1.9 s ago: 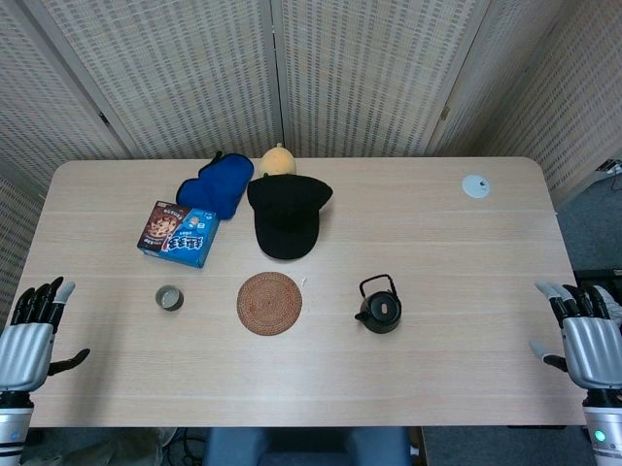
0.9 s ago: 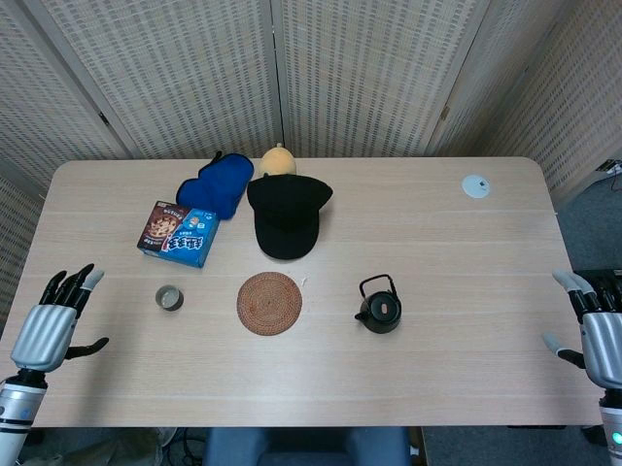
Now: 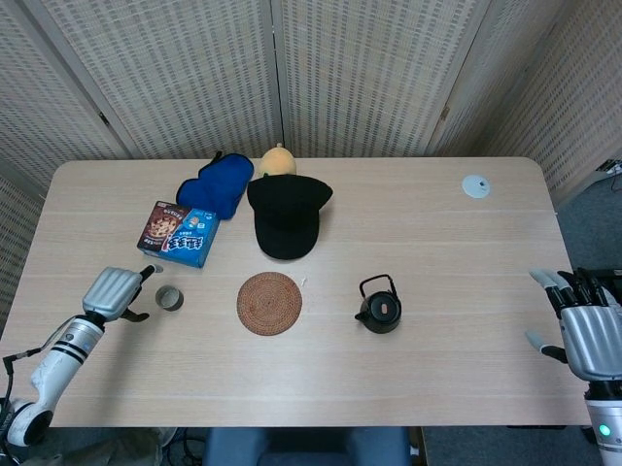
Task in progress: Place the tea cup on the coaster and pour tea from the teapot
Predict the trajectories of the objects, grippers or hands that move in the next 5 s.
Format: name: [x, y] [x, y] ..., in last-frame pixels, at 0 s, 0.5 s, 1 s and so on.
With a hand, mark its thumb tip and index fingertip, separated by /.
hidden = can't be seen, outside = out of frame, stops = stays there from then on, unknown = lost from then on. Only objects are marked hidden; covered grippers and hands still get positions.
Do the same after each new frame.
small grey tea cup: [169, 298] [169, 298] [169, 298] [171, 297] [178, 296] [209, 296] [254, 302] [266, 301] stops
left robot hand: [148, 316]/[161, 269] [161, 313]/[174, 275] [167, 310]/[178, 279] [171, 309]/[180, 280] [178, 308]/[188, 280] [207, 310]/[221, 281] [247, 316]/[266, 286] [258, 315]/[279, 287] [261, 315]/[284, 287] [251, 312]/[277, 276] [195, 301]/[206, 257]
right robot hand: [527, 332]/[531, 272] [529, 333]/[534, 272] [533, 333]/[538, 273] [535, 334]/[541, 272] [535, 335]/[541, 273] [538, 337]/[544, 276] [544, 340]/[550, 278] [551, 344]/[559, 281] [559, 347]/[568, 284] [555, 346]/[562, 285] [533, 344]/[531, 287]

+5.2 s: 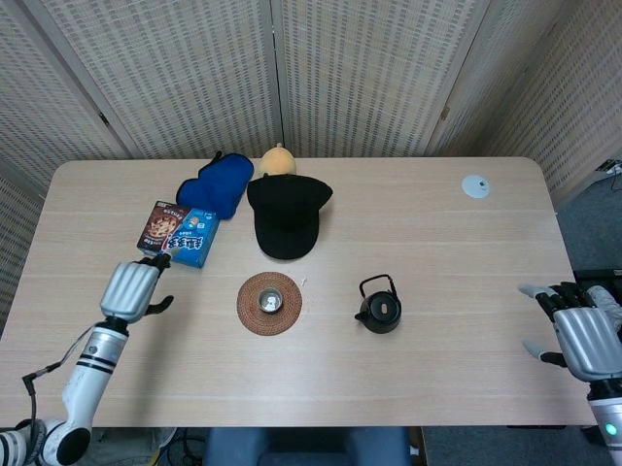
left robot hand: [172, 297]/[178, 249] [126, 321]/[126, 271] [120, 332]/[118, 282] [118, 335]/[117, 284] [116, 336]/[113, 285] [115, 336]/[112, 285] [112, 336]/[110, 286] [107, 337]/[103, 287] [102, 337]/[96, 287] [102, 341]/[95, 289] [100, 345]/[93, 290]
right robot hand: [525, 343]/[519, 287] [478, 346]/[458, 289] [428, 329]/[401, 275] [394, 291]/[371, 259] [375, 281]/[351, 255] [369, 282]/[347, 259] [373, 294]/[349, 269] [388, 324]/[358, 291] [399, 350]/[372, 308] [390, 358]/[381, 321] [383, 359]/[382, 326]

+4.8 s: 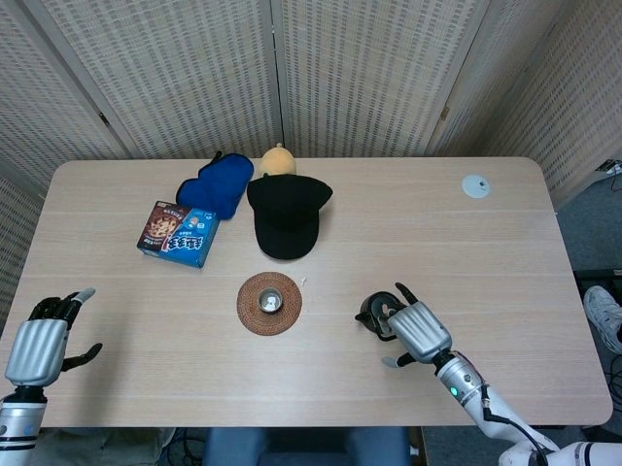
black teapot: [380, 314] [380, 314] [380, 314] [381, 315] [384, 318] [386, 319] [386, 319] [387, 319] [390, 320] [391, 323] [389, 326]
left robot hand: [101, 345]/[94, 290] [99, 345]/[92, 290] [99, 346]/[91, 291] [99, 346]/[92, 292] [99, 347]/[92, 293] [96, 347]/[89, 293] [94, 348]/[84, 293] [102, 347]/[85, 293] [112, 346]/[88, 293] [115, 343]/[92, 293] [117, 343]/[95, 293]
right robot hand: [383, 359]/[382, 325] [384, 358]/[383, 326] [384, 361]/[383, 327] [388, 367]/[385, 331] [391, 370]/[388, 334] [396, 360]/[388, 328] [392, 342]/[384, 316] [378, 333]/[388, 315] [378, 333]/[390, 315] [375, 335]/[392, 317] [374, 326]/[391, 317]

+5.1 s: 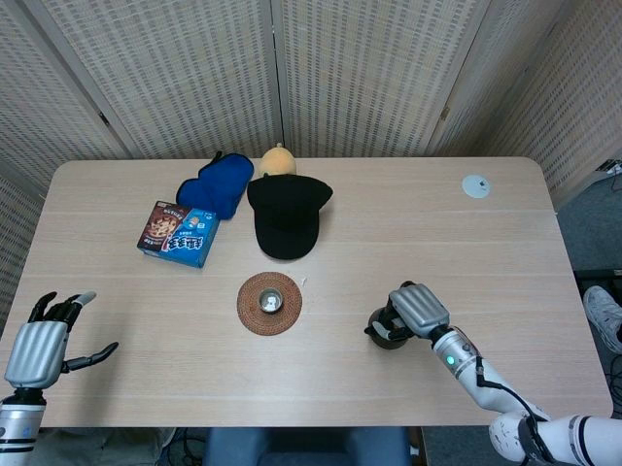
black teapot: [389, 326] [381, 313] [350, 295] [322, 282] [311, 281] [300, 277] [295, 274] [293, 272] [292, 270] [290, 268] [287, 268]
left robot hand: [118, 344]/[95, 293] [119, 344]/[96, 293] [112, 345]/[88, 295] [107, 349]/[84, 300] [102, 352]/[77, 301] [96, 353]/[71, 304] [93, 356]/[67, 307] [90, 357]/[63, 309] [88, 358]/[60, 310] [86, 359]/[59, 311] [83, 360]/[56, 313]
right robot hand: [374, 324]/[391, 317] [365, 310]/[383, 306] [330, 293]/[346, 287] [298, 283]/[311, 276] [286, 283]/[297, 275] [275, 285]/[284, 275] [269, 290]/[274, 278] [266, 291]/[271, 277] [265, 292]/[267, 277] [264, 295]/[263, 278] [263, 297]/[261, 280]

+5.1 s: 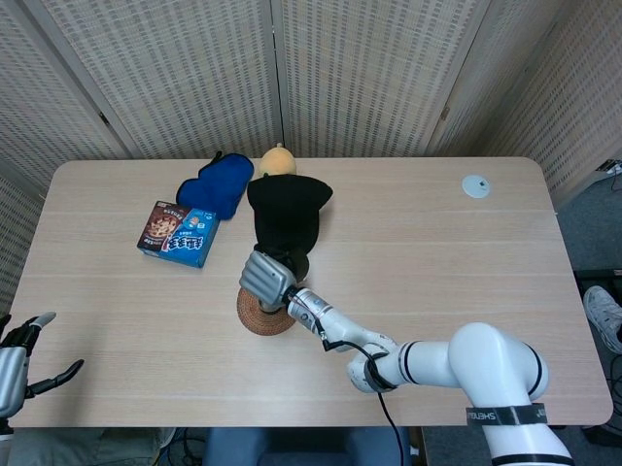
black teapot: [287, 268] [287, 267] [287, 267] [289, 268] [291, 270] [293, 272] [306, 276] [357, 278] [378, 291] [386, 297] [389, 299]
left robot hand: [83, 360]/[55, 314] [83, 360]/[55, 314] [82, 361]/[54, 315] [81, 362]/[53, 316] [82, 362]/[53, 316] [83, 362]/[54, 317] [91, 360]/[65, 314] [105, 359]/[81, 311] [111, 358]/[87, 311] stops
right robot hand: [262, 297]/[260, 281] [262, 298]/[260, 282] [263, 298]/[261, 283] [265, 299]/[263, 283] [265, 298]/[264, 282] [265, 295]/[266, 278] [284, 272]/[295, 265] [339, 272]/[356, 264] [354, 296]/[376, 278] [359, 302]/[381, 284] [363, 306]/[384, 288]

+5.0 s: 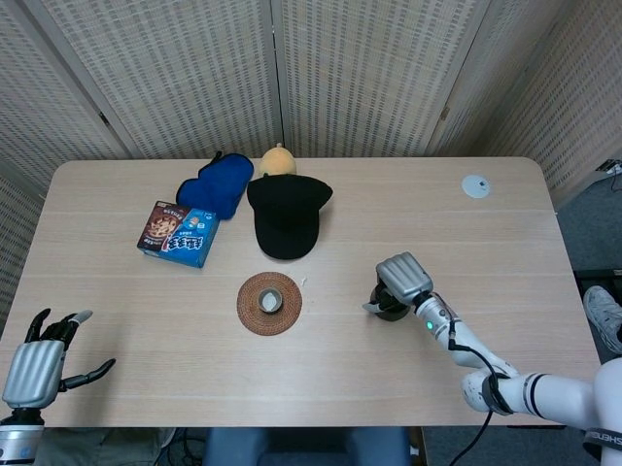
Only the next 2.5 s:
left robot hand: [115, 359]/[91, 312] [115, 359]/[91, 312] [115, 359]/[91, 312] [113, 358]/[91, 311] [115, 355]/[93, 306] [120, 351]/[99, 299]
right robot hand: [363, 306]/[384, 288] [364, 308]/[380, 285] [365, 310]/[380, 284] [365, 308]/[372, 270] [383, 299]/[387, 253] [452, 311]/[464, 259]

